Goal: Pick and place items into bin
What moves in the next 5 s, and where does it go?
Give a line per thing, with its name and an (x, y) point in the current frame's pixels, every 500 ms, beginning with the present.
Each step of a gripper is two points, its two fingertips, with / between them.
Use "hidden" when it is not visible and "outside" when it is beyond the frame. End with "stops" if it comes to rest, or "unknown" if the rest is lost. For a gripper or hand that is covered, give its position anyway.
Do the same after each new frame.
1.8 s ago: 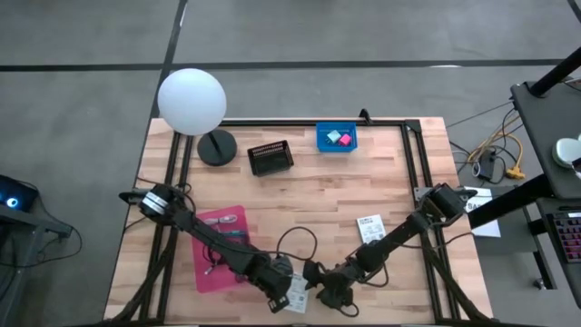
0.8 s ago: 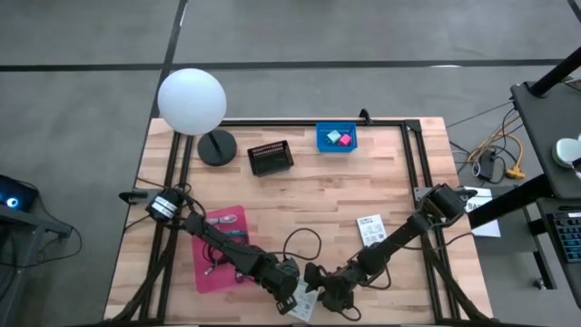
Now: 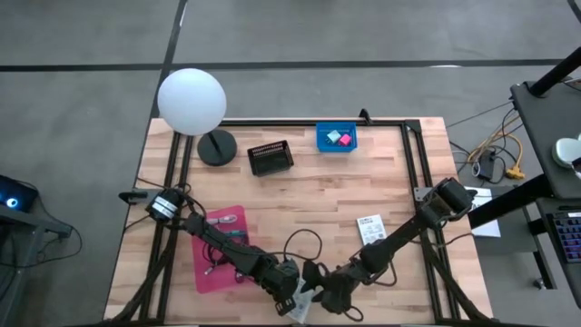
robot's right gripper: (307, 296)/(298, 288) (306, 297)/(297, 289) (305, 290)/(296, 284) (302, 293)/(293, 286) (300, 295)/(291, 287) (311, 288)/(301, 279) (332, 307)/(320, 298) (322, 305)/(312, 297) (314, 299)/(305, 292) (310, 299)/(302, 292) (305, 292)/(297, 284)

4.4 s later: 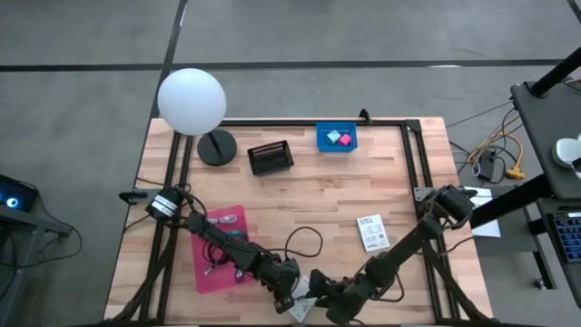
white labelled packet: (303, 299) (309, 296) (315, 292) (313, 292) (310, 292) (308, 293) stops
robot's left gripper: (291, 294)/(291, 294) (295, 296)/(295, 296) (295, 296)/(295, 296) (300, 292)/(300, 292) stops
robot's right gripper: (311, 300)/(302, 292) (305, 294)/(297, 287) (319, 283)/(310, 275) (328, 296)/(318, 289) (324, 295)/(315, 288) (319, 296)/(310, 289) (316, 294)/(308, 287) (314, 295)/(305, 289) (316, 294)/(307, 291) stops

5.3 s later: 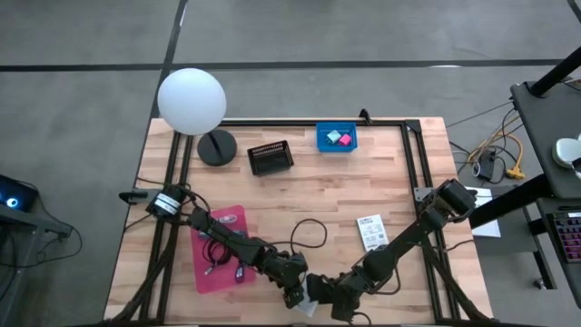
white labelled packet: (306, 295) (306, 295) (306, 296) (308, 296) (311, 296) (316, 304) (318, 307) (318, 308) (316, 305) (312, 299) (307, 294)
robot's right gripper: (313, 297)/(306, 295) (314, 295)/(304, 291) (312, 297)/(302, 292) (311, 294)/(302, 288) (316, 288)/(308, 280) (317, 292)/(312, 288) (330, 301)/(324, 295) (332, 316)/(319, 302) (330, 314)/(319, 300) (321, 305)/(313, 293) (321, 305)/(313, 293)

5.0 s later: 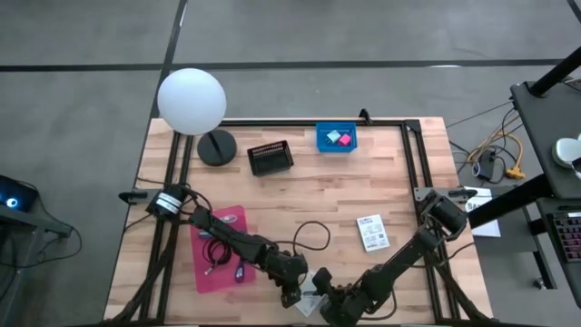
white labelled packet: (307, 294) (305, 294) (305, 293) (305, 293) (304, 296) (304, 296) (304, 298) (303, 302) (303, 307) (303, 309) (305, 313)
robot's left gripper: (299, 292)/(299, 292) (294, 286)/(294, 286) (294, 281)/(294, 281) (293, 283)/(293, 283) (295, 290)/(295, 290) (295, 290)/(295, 290) (296, 293)/(296, 293) (294, 300)/(294, 300) (297, 301)/(297, 301) (295, 305)/(295, 305) (300, 304)/(300, 304)
robot's right gripper: (321, 305)/(313, 293) (321, 305)/(313, 293) (318, 304)/(311, 293) (317, 302)/(309, 290) (312, 299)/(304, 289) (310, 299)/(302, 288) (313, 297)/(305, 286) (312, 299)/(305, 289) (311, 306)/(303, 297) (314, 308)/(305, 300) (312, 311)/(303, 302)

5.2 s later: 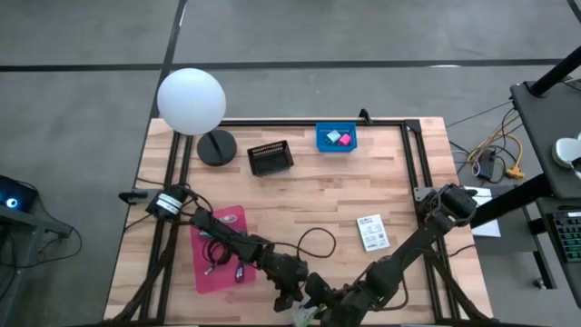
white labelled packet: (306, 314) (307, 316) (339, 317) (340, 318) (339, 316) (338, 316) (338, 317) (332, 310) (327, 302) stops
robot's left gripper: (303, 304)/(303, 304) (302, 307)/(302, 307) (306, 307)/(306, 307) (310, 296)/(310, 296) (313, 290)/(313, 290) (308, 287)/(308, 287) stops
robot's right gripper: (310, 311)/(303, 302) (310, 308)/(302, 301) (305, 292)/(299, 286) (314, 284)/(311, 277) outside/(340, 316) outside/(338, 316) outside/(335, 313) (336, 317)/(329, 301) (334, 312)/(328, 301) (334, 309)/(332, 306) (333, 316)/(327, 303)

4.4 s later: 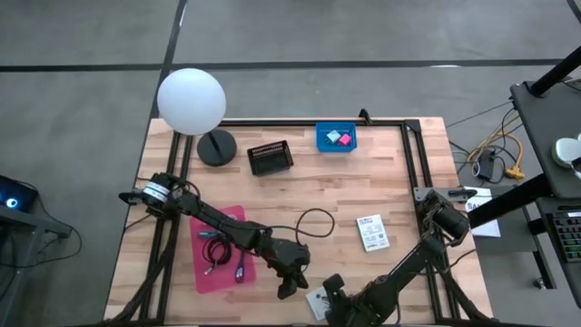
white labelled packet: (326, 302) (326, 299) (326, 295) (329, 295) (328, 295) (332, 289) (332, 278) (324, 252) (311, 219) (292, 184) (276, 154)
robot's left gripper: (307, 287)/(307, 287) (307, 287)/(307, 287) (307, 287)/(307, 287) (307, 287)/(307, 287) (307, 287)/(307, 287) (306, 289)/(306, 289) (301, 268)/(301, 268) (299, 251)/(299, 251) (292, 240)/(292, 240) (262, 186)/(262, 186) (247, 161)/(247, 161)
robot's right gripper: (333, 309)/(332, 306) (335, 314)/(329, 302) (328, 319)/(323, 308) (333, 317)/(329, 310) (333, 312)/(332, 310) (336, 304)/(336, 304) (332, 295)/(332, 295) (321, 268)/(320, 267) (310, 234)/(310, 234) (291, 197)/(291, 197) (274, 164)/(274, 164)

